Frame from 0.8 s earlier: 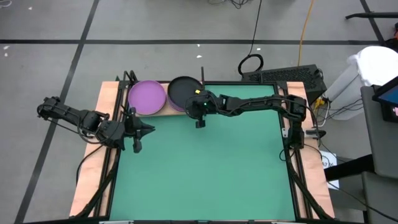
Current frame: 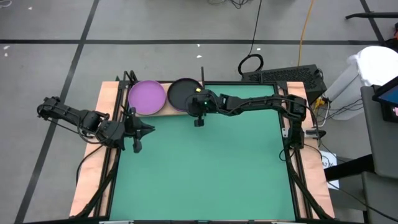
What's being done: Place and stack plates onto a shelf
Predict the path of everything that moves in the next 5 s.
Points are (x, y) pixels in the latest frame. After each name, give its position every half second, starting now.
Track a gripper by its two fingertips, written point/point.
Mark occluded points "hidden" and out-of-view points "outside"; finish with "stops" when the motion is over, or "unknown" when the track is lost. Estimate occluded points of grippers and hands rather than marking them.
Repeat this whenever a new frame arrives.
robot's left gripper: (155, 128)/(155, 130) (157, 128)/(157, 130) (159, 134)/(159, 134) (157, 138)/(157, 138) (156, 145)/(156, 145) (157, 137)/(157, 137) (154, 136)/(154, 136) (154, 133)/(154, 133) (155, 132)/(155, 132) (155, 130)/(155, 130) (156, 128)/(156, 128)
robot's right gripper: (186, 108)/(186, 105) (184, 116)/(184, 111) (203, 124)/(203, 124) (231, 128)/(231, 128) (239, 133)/(239, 133) (242, 136)/(242, 136) (244, 134)/(244, 134) (247, 134)/(247, 134) (249, 134)/(249, 134) stops

